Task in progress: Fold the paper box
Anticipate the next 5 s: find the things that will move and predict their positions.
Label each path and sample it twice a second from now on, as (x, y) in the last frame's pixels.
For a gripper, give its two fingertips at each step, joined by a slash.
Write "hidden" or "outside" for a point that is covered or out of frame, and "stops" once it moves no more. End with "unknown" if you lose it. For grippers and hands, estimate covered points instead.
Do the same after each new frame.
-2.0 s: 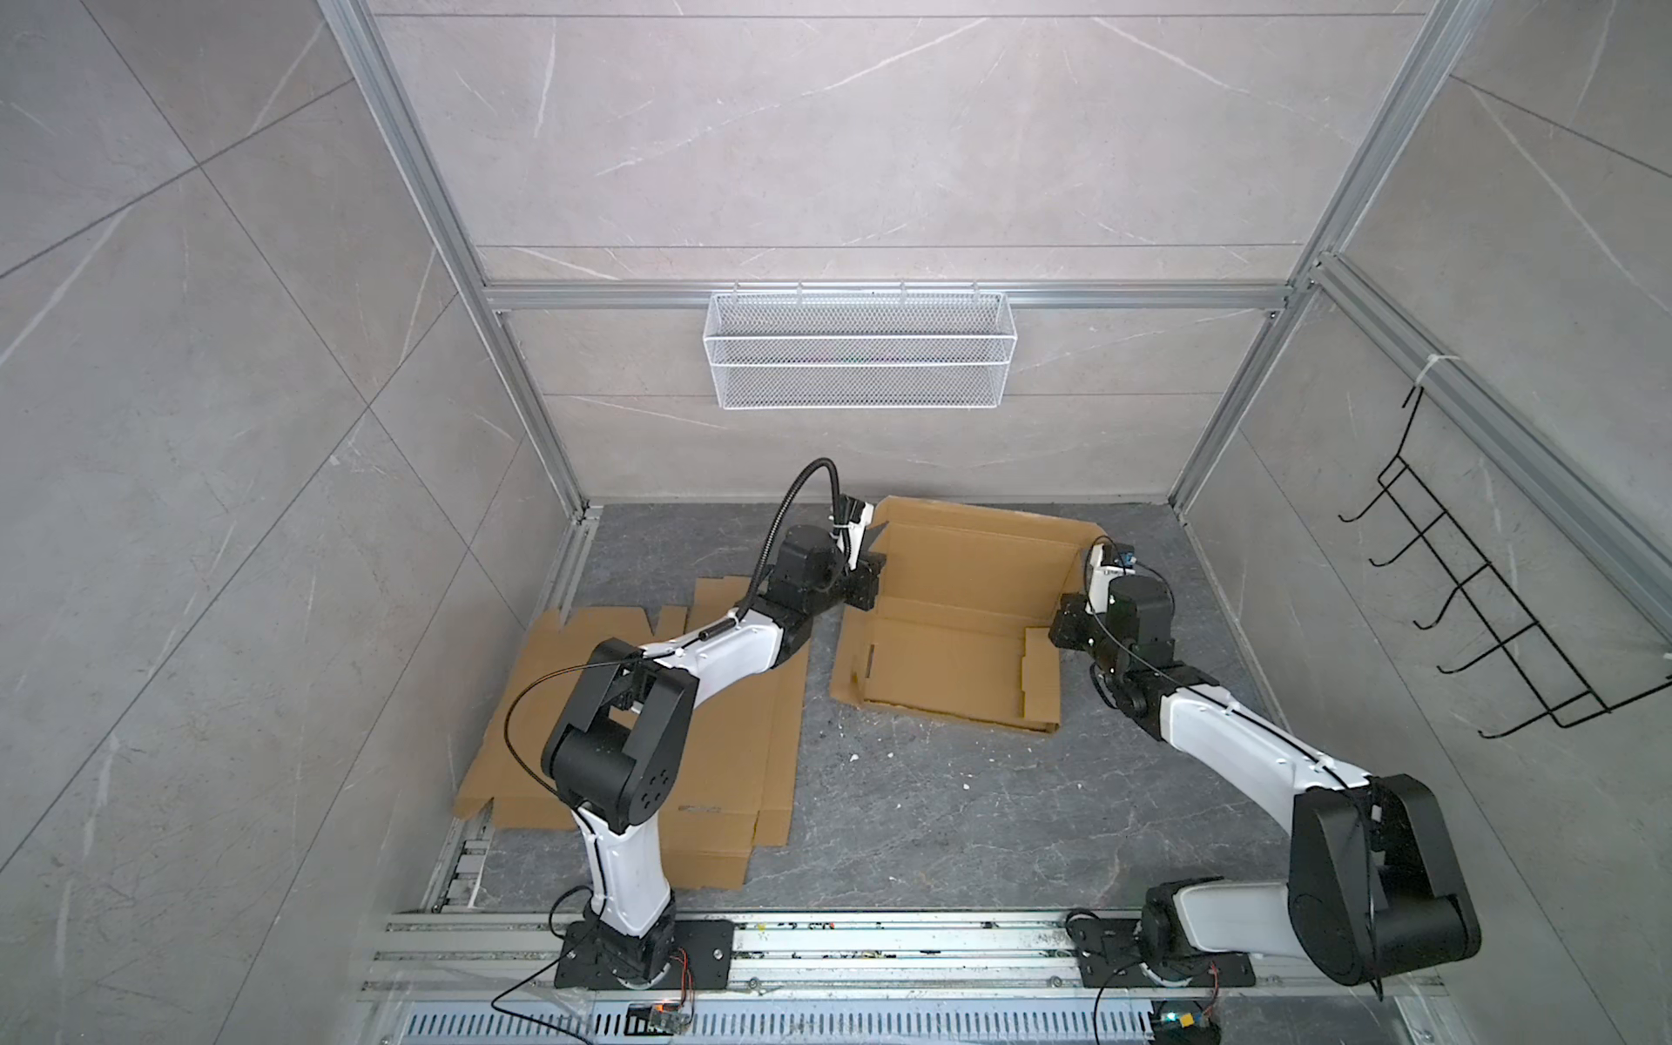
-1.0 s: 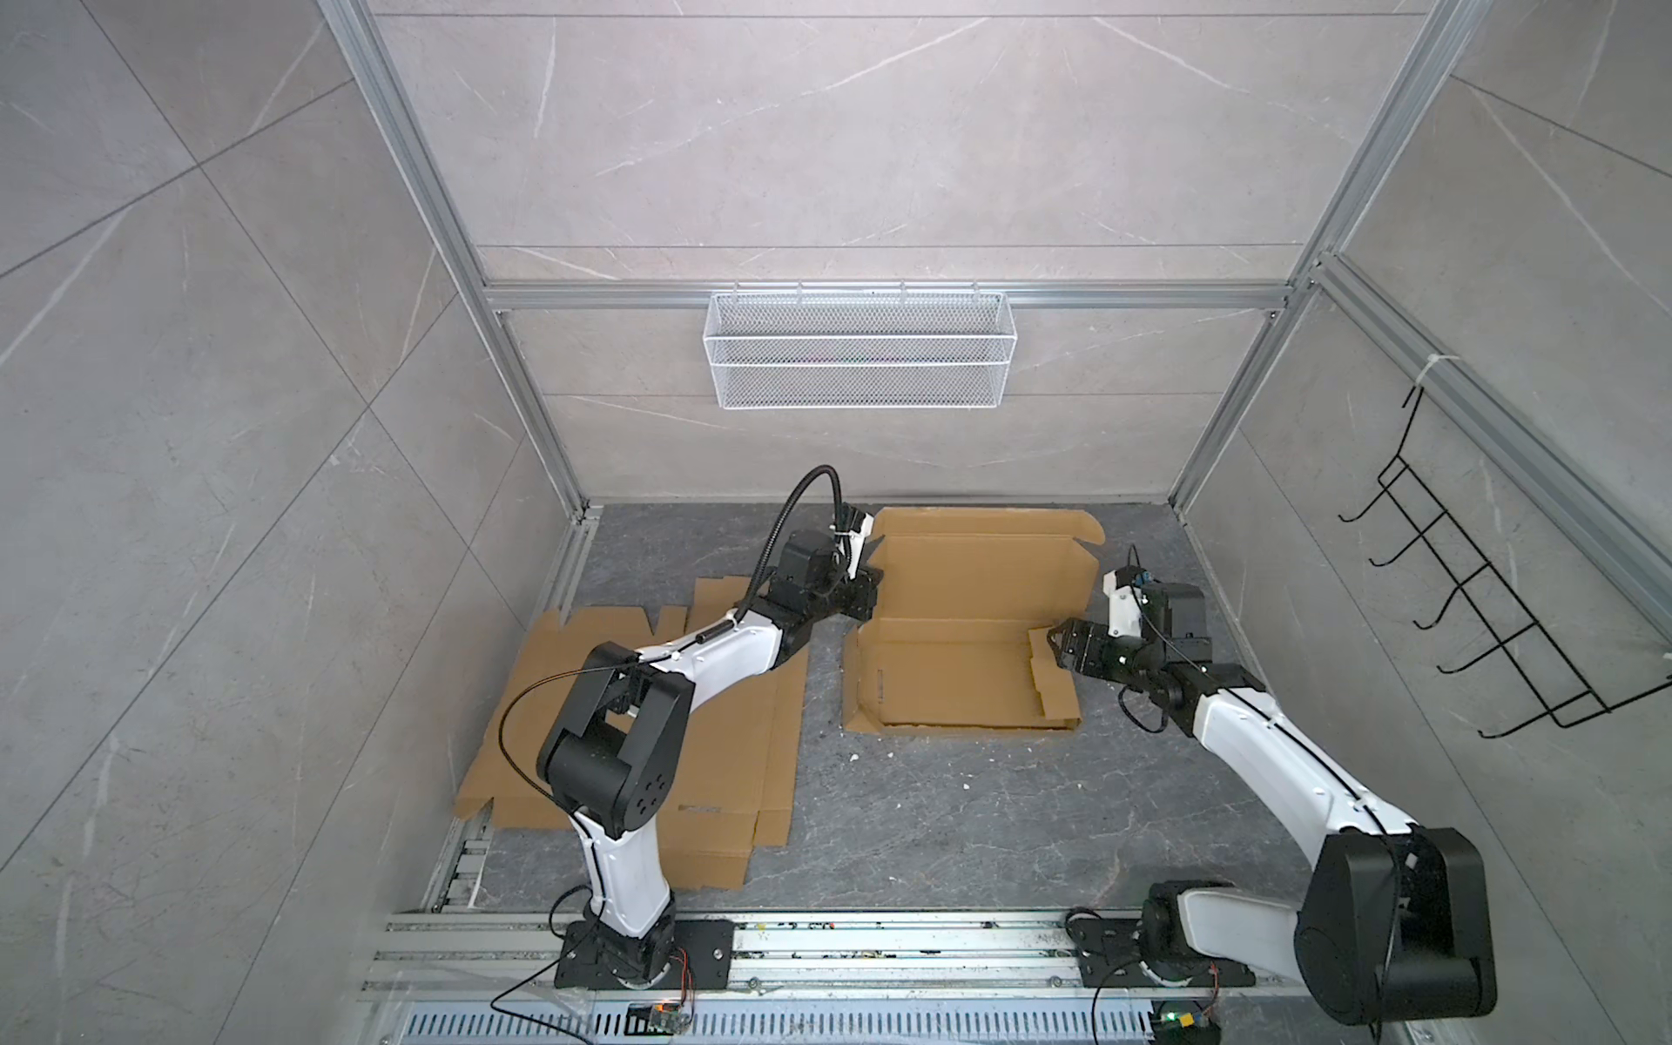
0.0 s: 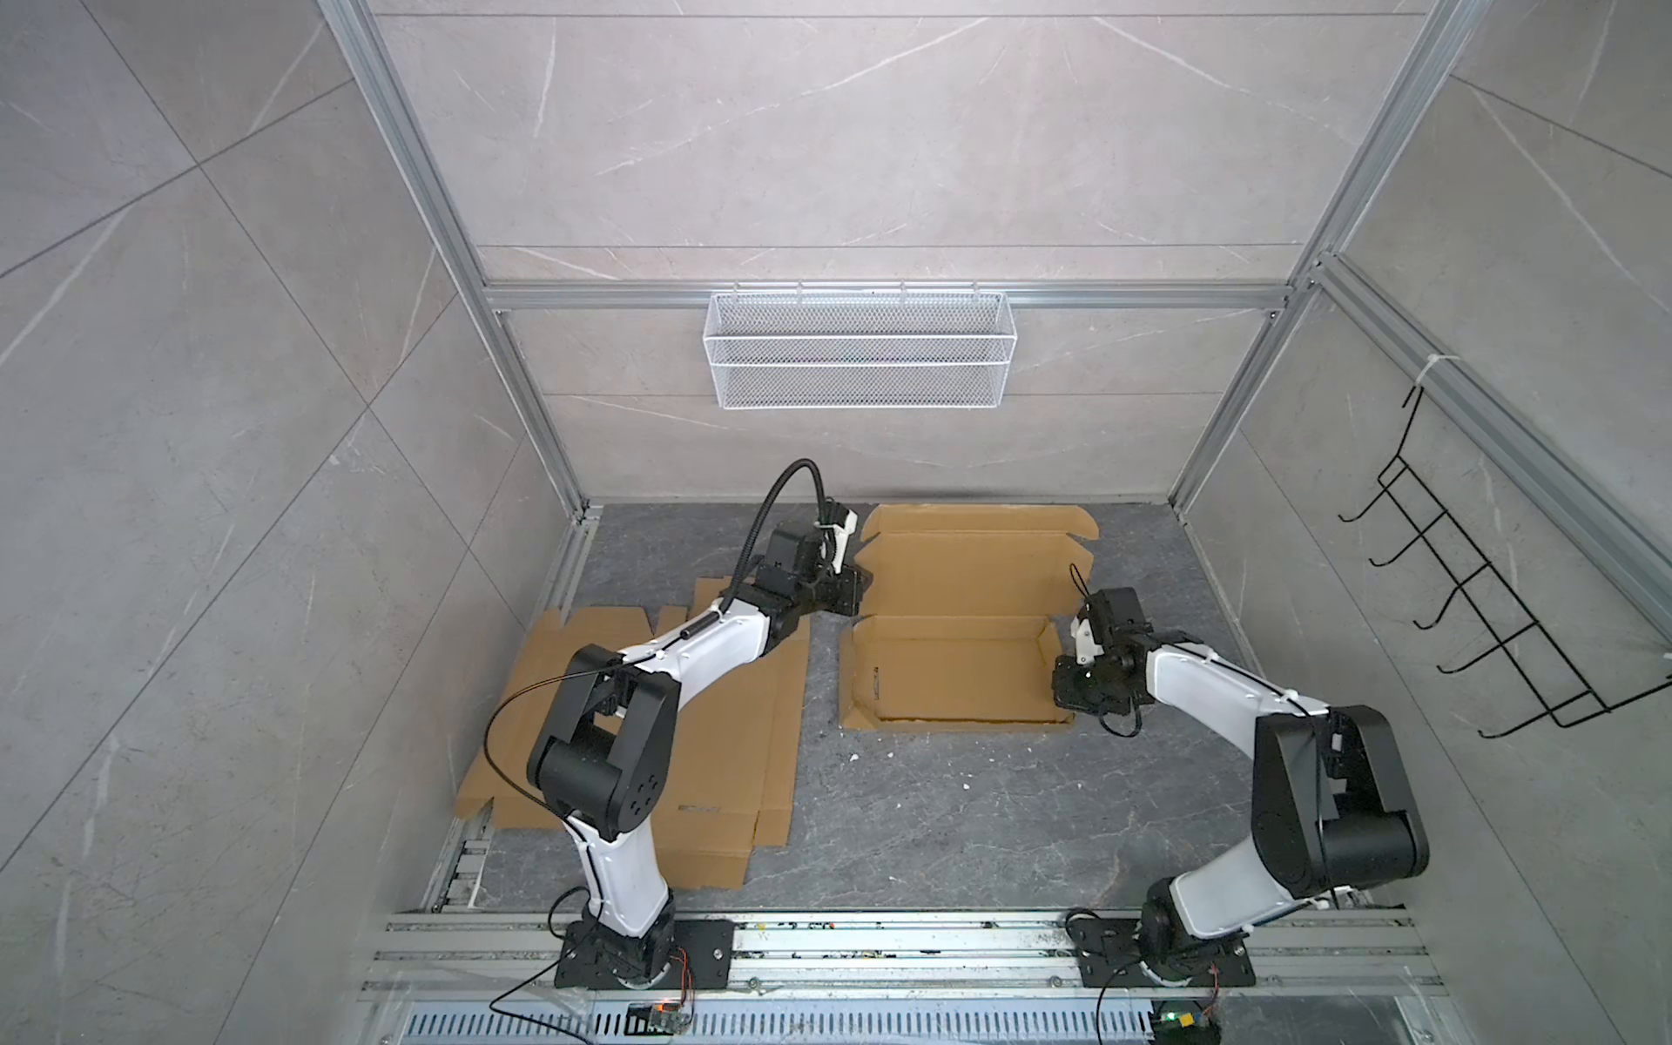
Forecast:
left gripper: (875, 536)/(870, 575) (851, 604)/(847, 625) (851, 644)/(848, 655) (883, 644)/(878, 653) (898, 654)/(890, 663) (896, 665)/(888, 675) (856, 656)/(844, 672) (802, 645)/(784, 669) (826, 656)/(810, 679) (844, 645)/(820, 674) (858, 652)/(839, 674)
right gripper: (1058, 679)/(1061, 703) (1058, 679)/(1059, 703) (1058, 679)/(1058, 703) (1054, 680)/(1054, 704) (1041, 684)/(1042, 707) (1029, 689)/(1031, 714) stops

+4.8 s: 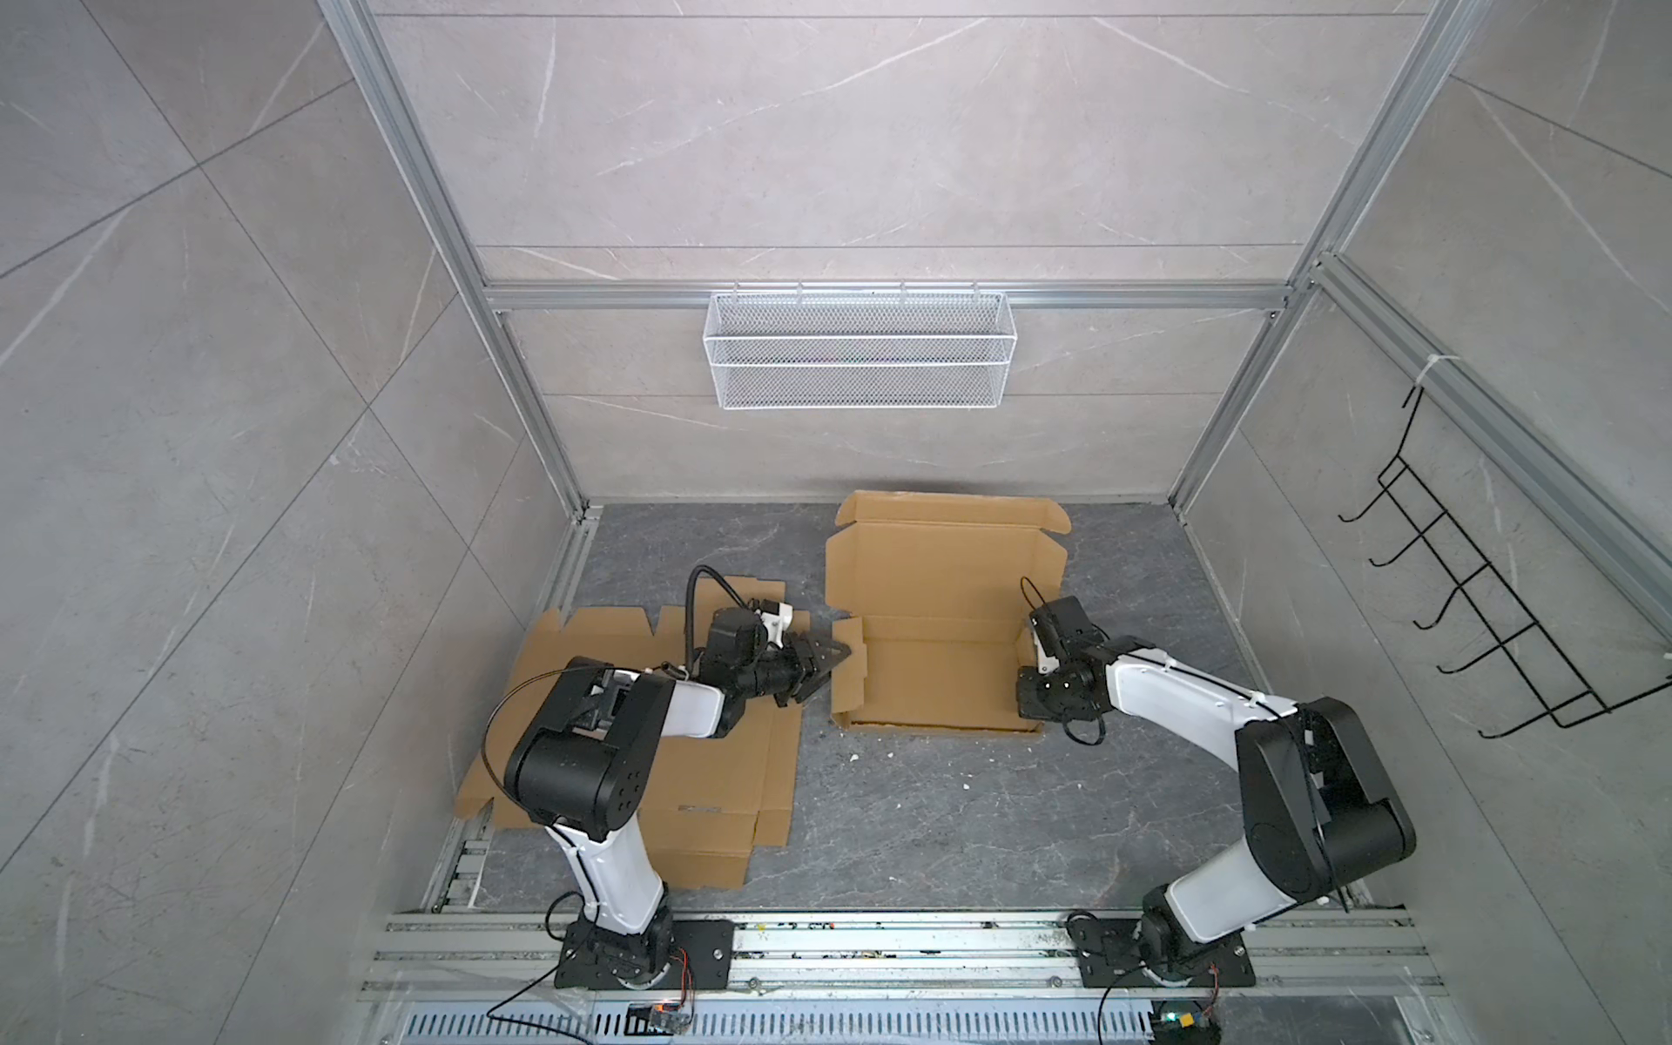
left gripper: (852, 648)/(831, 674) (865, 656)/(849, 674) (867, 681)/(851, 694) stops

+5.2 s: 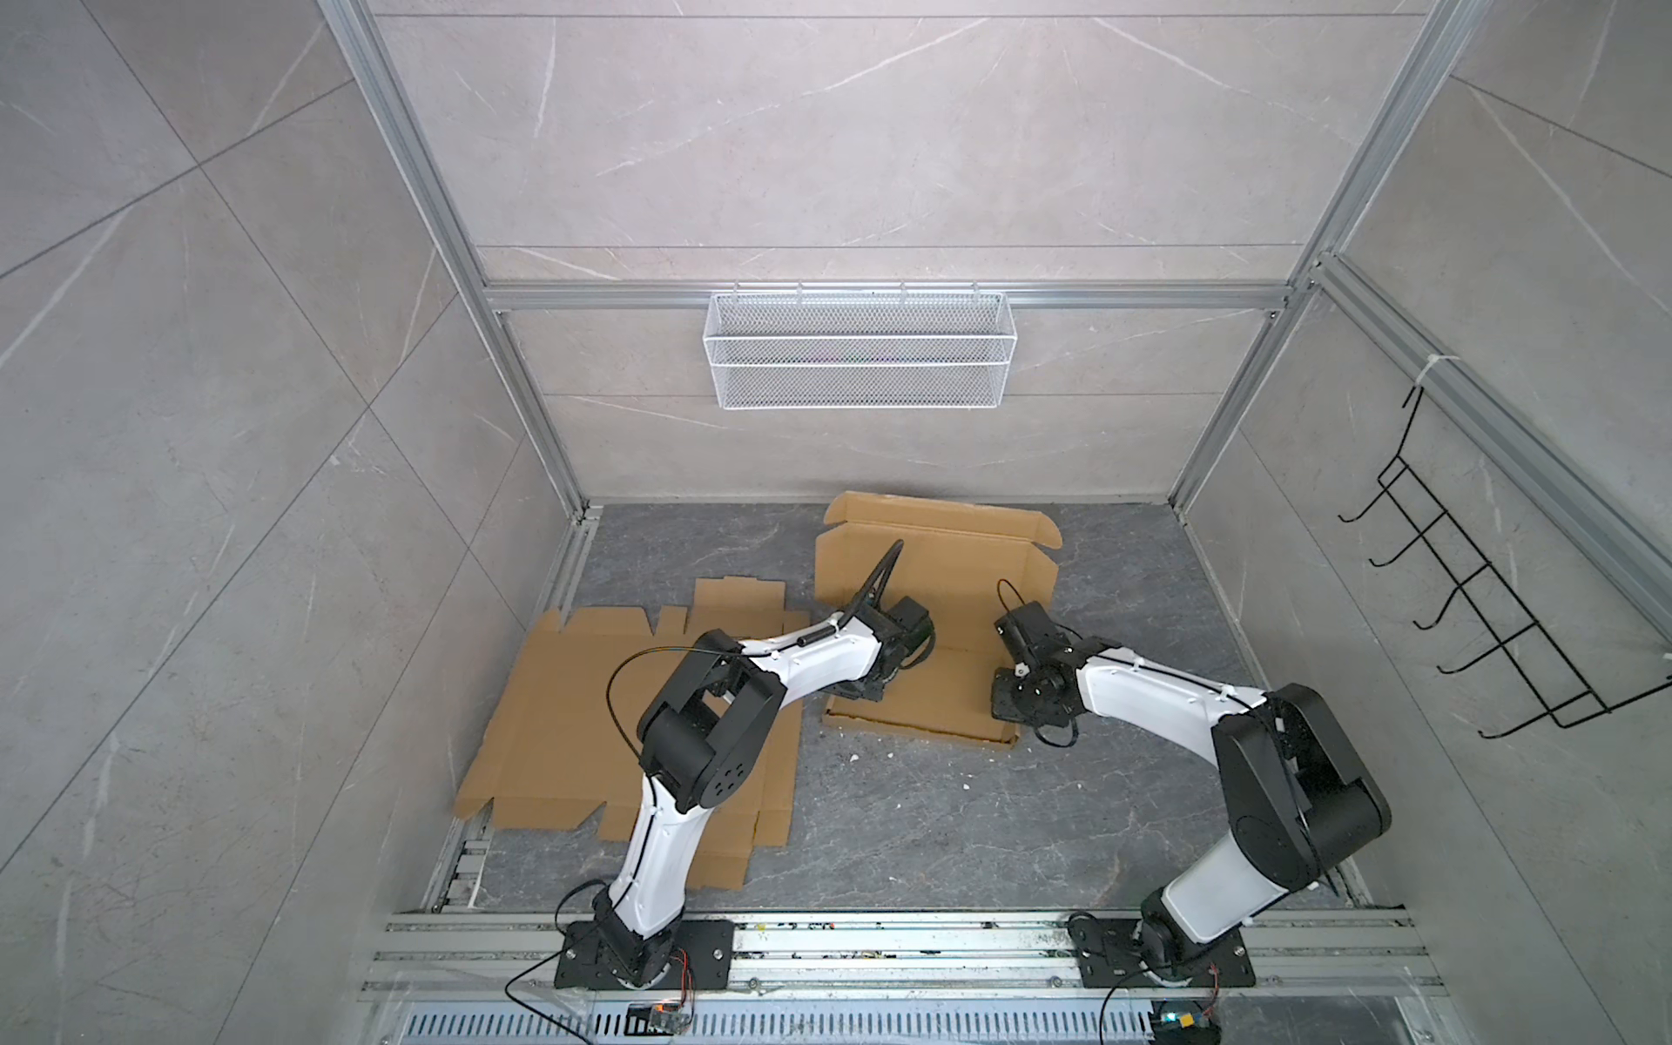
left gripper: (875, 695)/(857, 698) (873, 692)/(854, 698) (853, 684)/(836, 690) (833, 677)/(818, 682) (833, 669)/(815, 677) (846, 669)/(826, 677) (852, 671)/(831, 677) stops
right gripper: (995, 692)/(998, 718) (995, 692)/(998, 718) (990, 688)/(993, 715) (985, 684)/(987, 711) (982, 687)/(985, 713) (980, 687)/(982, 713) (990, 666)/(990, 690) (985, 669)/(985, 692) (957, 682)/(966, 697) stops

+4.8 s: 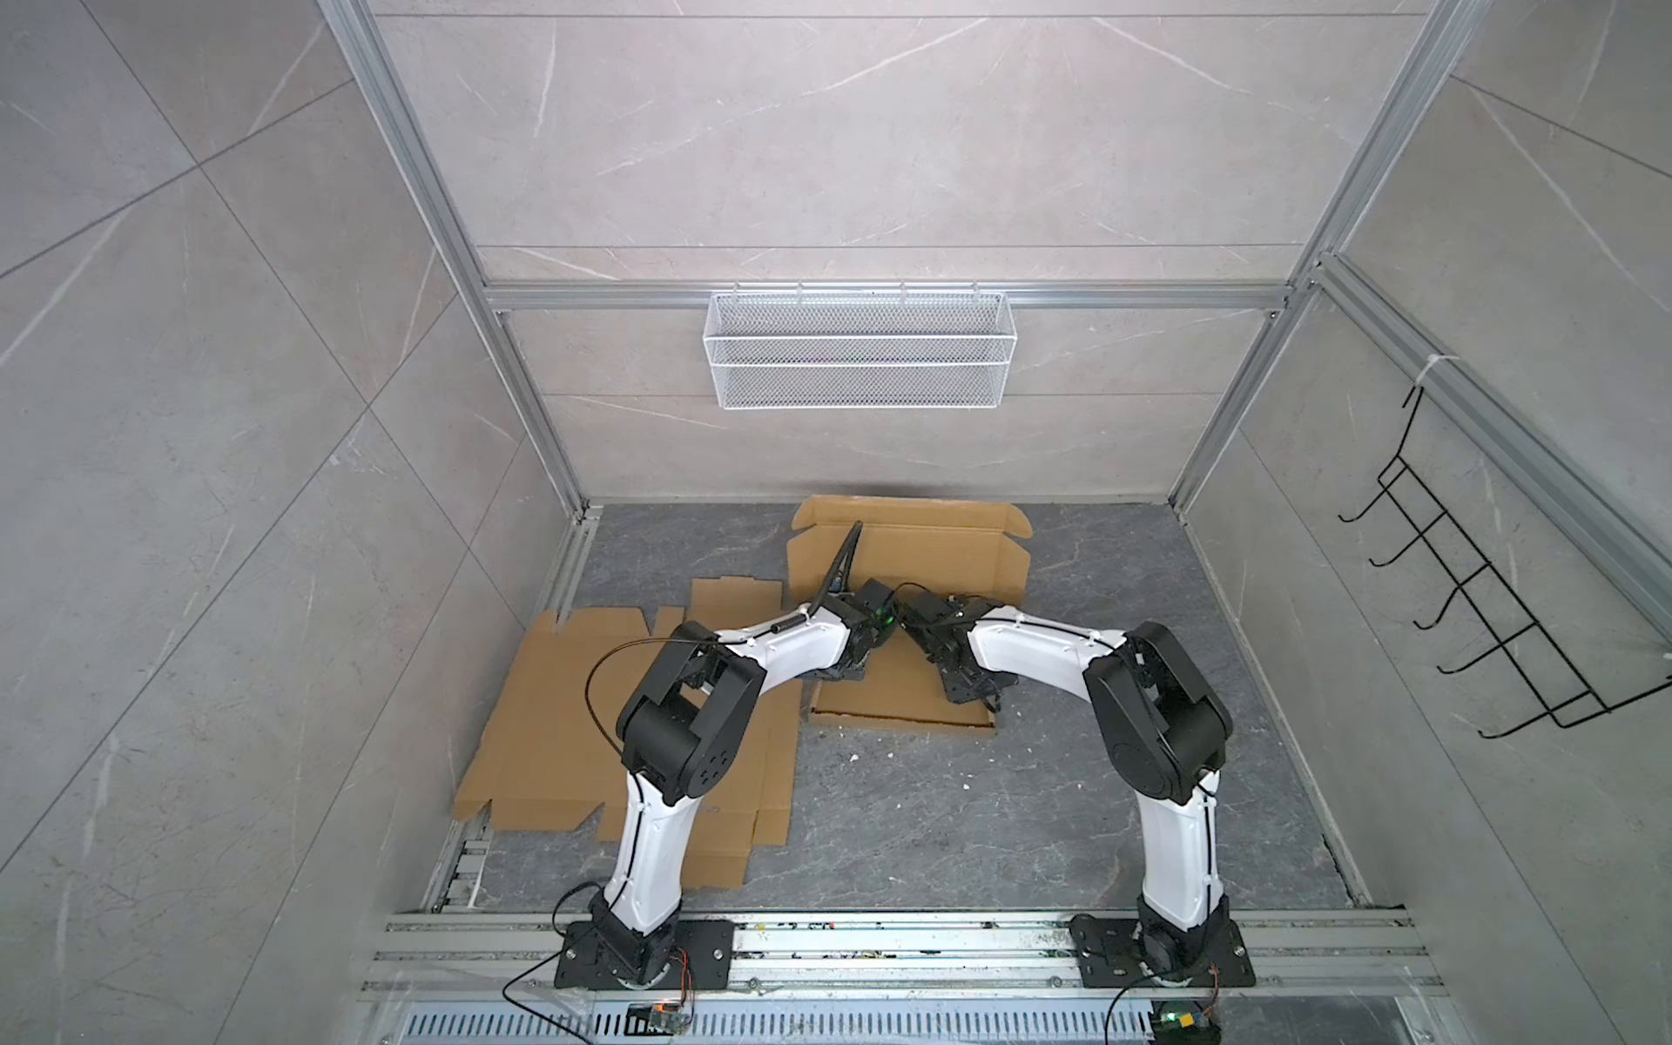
left gripper: (860, 674)/(839, 679) (860, 674)/(839, 679) (858, 675)/(837, 681) (853, 679)/(832, 684) (844, 684)/(823, 690) (841, 679)/(820, 684) (797, 596)/(789, 614) (794, 560)/(789, 586) (792, 538)/(789, 570) stops
right gripper: (951, 687)/(961, 700) (960, 667)/(967, 683) (965, 654)/(971, 674) (968, 651)/(973, 672) (972, 651)/(974, 674) (969, 651)/(972, 674) (990, 551)/(1003, 572) (980, 525)/(990, 546) (973, 509)/(981, 531) (972, 510)/(979, 539) (982, 516)/(986, 554)

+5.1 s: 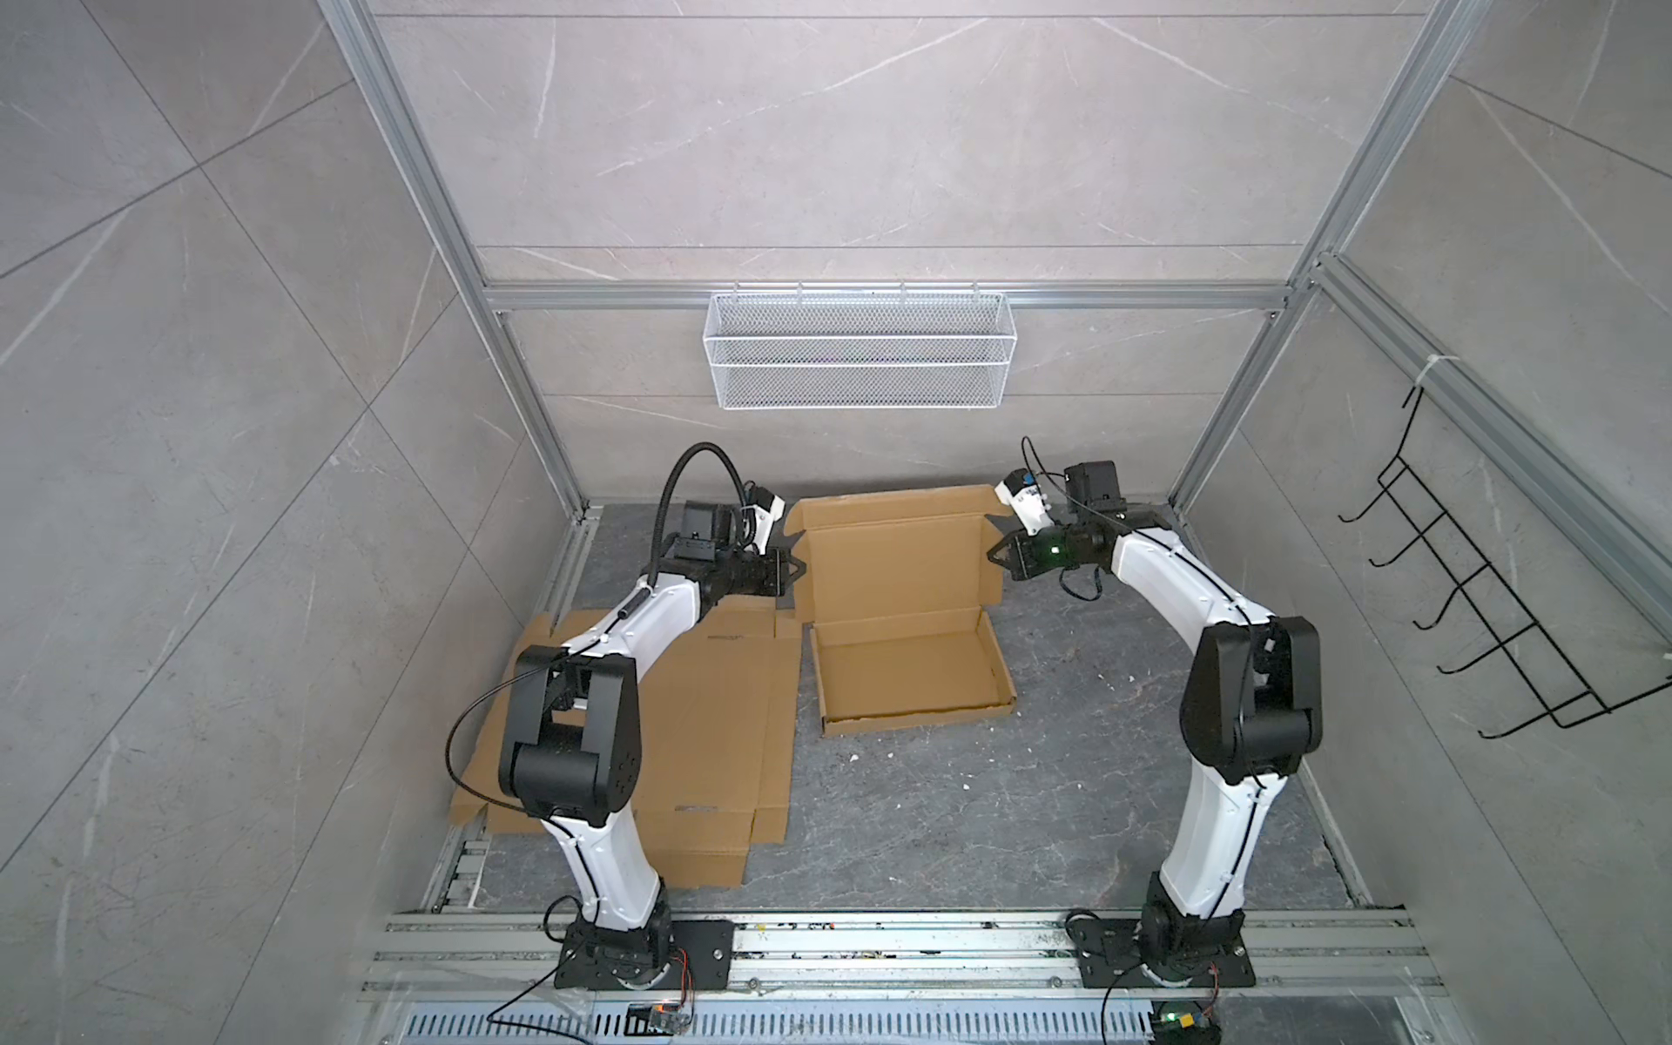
brown cardboard box: (904, 603) (922, 588) (938, 601) (943, 615) (947, 629) (959, 641) (964, 657) (964, 669) (964, 680) stops
left gripper: (805, 533)/(805, 567) (831, 512)/(831, 549) (846, 530)/(852, 562) (849, 546)/(855, 576) (851, 561)/(859, 590) (862, 573)/(870, 606) (869, 612)/(873, 646) (868, 632)/(873, 666) stops
right gripper: (987, 517)/(990, 556) (1019, 512)/(1011, 549) (1027, 567)/(1014, 601) (1028, 586)/(1012, 621) (1029, 605)/(1011, 641) (1034, 628)/(1017, 658) (1039, 651)/(1023, 678) (1029, 668)/(1030, 703) (1030, 670)/(1048, 710) (1013, 646)/(1048, 685) (973, 649)/(1001, 677)

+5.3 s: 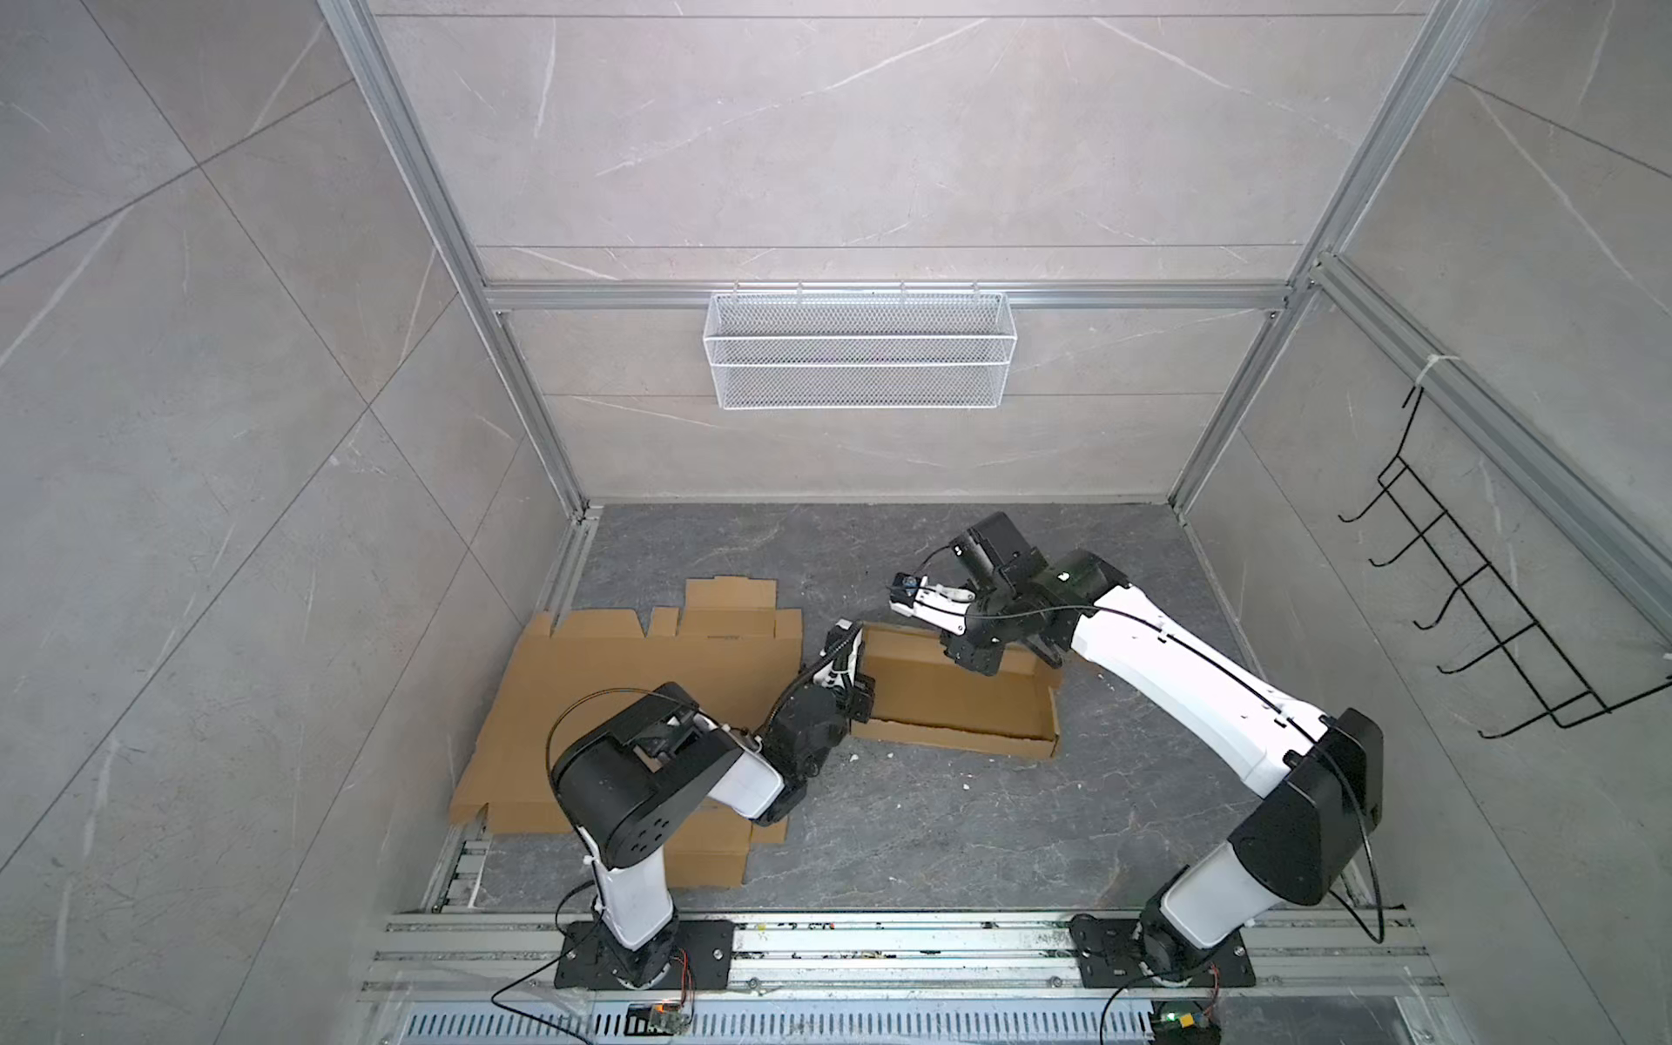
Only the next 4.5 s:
brown cardboard box: (954, 690) (955, 696) (956, 702) (956, 707) (952, 706) (945, 694) (938, 680) (935, 670) (928, 672) (919, 676)
left gripper: (862, 643)/(873, 679) (854, 630)/(857, 657) (846, 617)/(842, 634) (875, 668)/(864, 680) (877, 676)/(862, 686) (867, 662)/(853, 673) (856, 646)/(845, 659) (877, 715)/(861, 730) (899, 750)/(878, 762) (916, 747)/(897, 759)
right gripper: (948, 651)/(972, 671) (932, 699)/(958, 719) (915, 748)/(943, 766) (981, 699)/(1003, 726) (1008, 712)/(1042, 742) (1003, 707)/(1043, 744) (994, 693)/(1037, 737) (990, 681)/(1027, 730) stops

